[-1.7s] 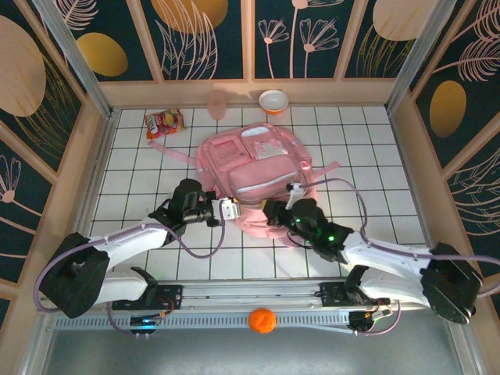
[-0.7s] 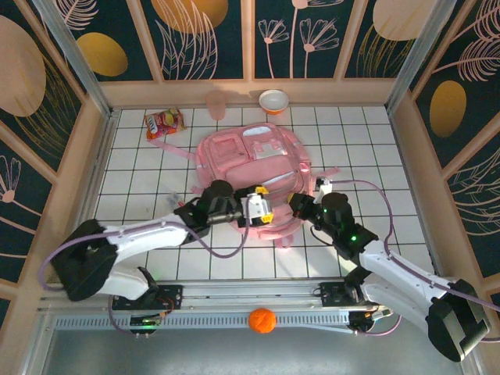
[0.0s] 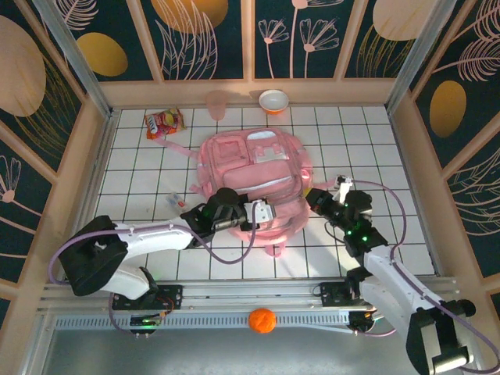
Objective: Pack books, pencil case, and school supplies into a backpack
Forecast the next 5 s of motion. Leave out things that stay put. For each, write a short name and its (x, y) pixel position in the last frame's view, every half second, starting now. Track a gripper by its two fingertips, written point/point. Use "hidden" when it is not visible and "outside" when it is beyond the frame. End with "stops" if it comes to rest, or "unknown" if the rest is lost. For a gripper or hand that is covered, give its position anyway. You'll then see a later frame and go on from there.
pink backpack: (255, 185) (251, 190) (250, 193) (251, 193) (252, 195) (251, 199) (251, 200) (248, 200) (246, 202) stops
robot's left gripper: (270, 205)/(270, 205) (263, 211)/(263, 211) (256, 215)/(256, 215) (246, 204)/(250, 218) (250, 187)/(259, 211) (273, 205)/(276, 218) (272, 220)/(272, 221) (270, 220)/(270, 221) (262, 220)/(262, 221) (257, 217)/(257, 219) (258, 217)/(258, 219)
robot's right gripper: (308, 190)/(308, 190) (308, 182)/(308, 182) (298, 168)/(298, 168) (305, 160)/(305, 160) (301, 177)/(301, 177) (301, 183)/(301, 183) (304, 184)/(304, 184) (295, 178)/(295, 178) (302, 167)/(310, 168) (279, 201)/(285, 190) (273, 216)/(276, 203)

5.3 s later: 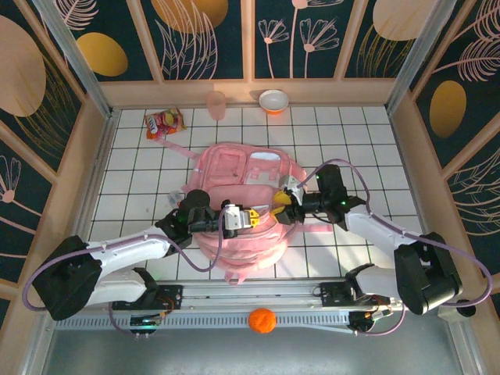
pink backpack: (245, 203) (245, 203) (245, 201) (245, 194) (246, 194) (246, 193) (246, 193) (246, 192) (247, 190) stops
robot's left gripper: (259, 217)/(259, 218) (259, 215)/(260, 216) (260, 208)/(261, 209) (264, 191)/(267, 197) (236, 181)/(248, 199) (245, 193)/(248, 200) (255, 195)/(255, 195) (246, 190)/(253, 210) (254, 197)/(254, 198) (260, 193)/(260, 193) (248, 199)/(248, 199)
robot's right gripper: (270, 213)/(273, 200) (271, 214)/(273, 207) (273, 208)/(273, 208) (272, 201)/(272, 201) (275, 202)/(275, 202) (275, 203)/(275, 203) (272, 202)/(272, 202) (275, 200)/(275, 200) (276, 197)/(276, 197) (265, 197)/(266, 198) (271, 198)/(279, 191)

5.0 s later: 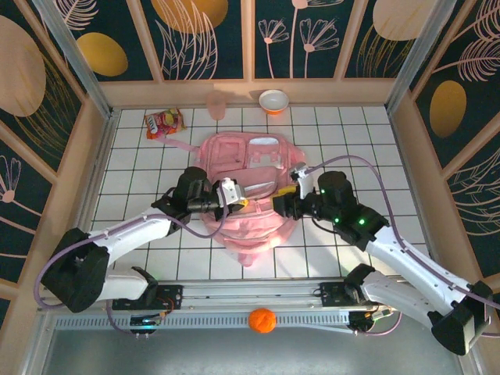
pink backpack: (250, 190) (253, 194) (253, 192) (253, 189) (254, 188) (255, 188) (258, 190) (264, 192) (271, 193) (272, 196) (274, 198)
robot's left gripper: (248, 199)/(248, 199) (247, 206)/(247, 207) (246, 200)/(246, 201) (226, 173)/(235, 181) (237, 201)/(246, 203) (247, 199)/(251, 200) (229, 197)/(229, 197) (223, 195)/(223, 195) (234, 200)/(234, 201) (229, 197)/(230, 197) (234, 196)/(234, 196)
robot's right gripper: (271, 198)/(279, 192) (267, 205)/(271, 192) (264, 199)/(264, 199) (262, 194)/(262, 194) (258, 195)/(258, 195) (257, 196)/(257, 195) (268, 193)/(268, 193) (274, 193)/(279, 184) (248, 199)/(255, 185) (253, 197)/(253, 196) (261, 204)/(261, 203)

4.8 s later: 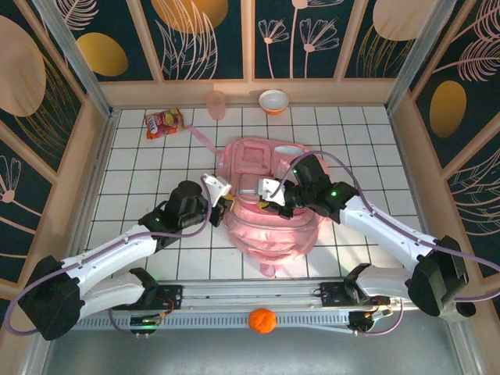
pink backpack: (274, 198) (275, 196) (276, 195) (275, 192) (275, 191) (275, 190) (275, 188) stops
small clear stationery pack with red label: hidden hidden (180, 209) (180, 209) (180, 209) (181, 205) (194, 196) (215, 190) (225, 188) (235, 185) (241, 187)
robot's left gripper: (231, 196)/(231, 197) (226, 180)/(234, 185) (184, 168)/(204, 166) (166, 203)/(184, 191) (167, 208)/(183, 198) (172, 205)/(179, 201) (183, 186)/(190, 180) (216, 183)/(223, 177) (227, 177)/(235, 170) (231, 179)/(238, 172) (233, 180)/(242, 170)
robot's right gripper: (260, 203)/(260, 202) (265, 196)/(265, 195) (262, 187)/(263, 187) (257, 179)/(257, 178) (254, 179)/(255, 178) (254, 179)/(254, 179) (252, 172)/(252, 172) (250, 165)/(250, 164) stops

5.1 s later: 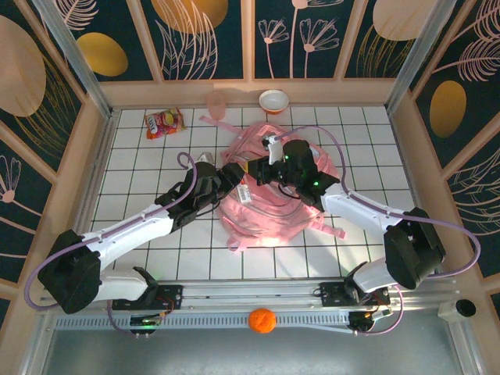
pink backpack: (275, 185) (275, 185) (275, 185) (275, 185) (275, 185) (274, 185) (273, 186) (271, 186) (270, 188) (272, 191) (275, 196)
small clear stationery pack with red label: (241, 187) (247, 199) (248, 198) (248, 198) (252, 200) (253, 192) (257, 191) (262, 190) (265, 190) hidden hidden
robot's left gripper: (233, 179)/(242, 169) (235, 181)/(241, 174) (223, 189)/(232, 180) (232, 210)/(239, 204) (241, 211)/(244, 208) (242, 202)/(244, 201) (237, 192)/(238, 190) (249, 190)/(253, 183) (236, 190)/(244, 180) (200, 182)/(213, 172) (216, 170)/(232, 166)
robot's right gripper: (247, 163)/(247, 162) (247, 162)/(247, 162) (247, 162)/(247, 162) (247, 162)/(247, 162) (247, 162)/(247, 162) (246, 162)/(247, 161) (244, 161)/(244, 161) (243, 161)/(243, 161) (243, 163)/(244, 162) (246, 183)/(247, 182) (253, 209)/(254, 208)

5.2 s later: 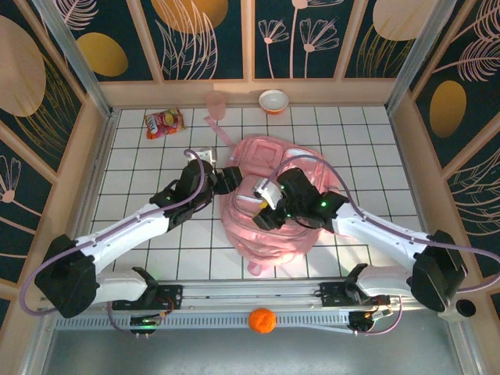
pink backpack: (276, 198) (277, 199) (273, 199) (265, 197) (255, 192) stops
robot's left gripper: (222, 173)/(238, 170) (240, 189)/(245, 188) (240, 193)/(241, 193) (235, 202)/(236, 202) (237, 211)/(241, 209) (231, 201)/(242, 205) (228, 210)/(234, 226) (230, 214)/(234, 230) (239, 219)/(242, 228) (242, 225)/(243, 228) (228, 212)/(234, 227)
robot's right gripper: (254, 218)/(261, 207) (303, 200)/(314, 203) (299, 213)/(304, 215) (299, 200)/(301, 201) (293, 179)/(295, 180) (297, 163)/(302, 164) (286, 181)/(294, 180) (284, 210)/(291, 212) (270, 217)/(276, 221) stops

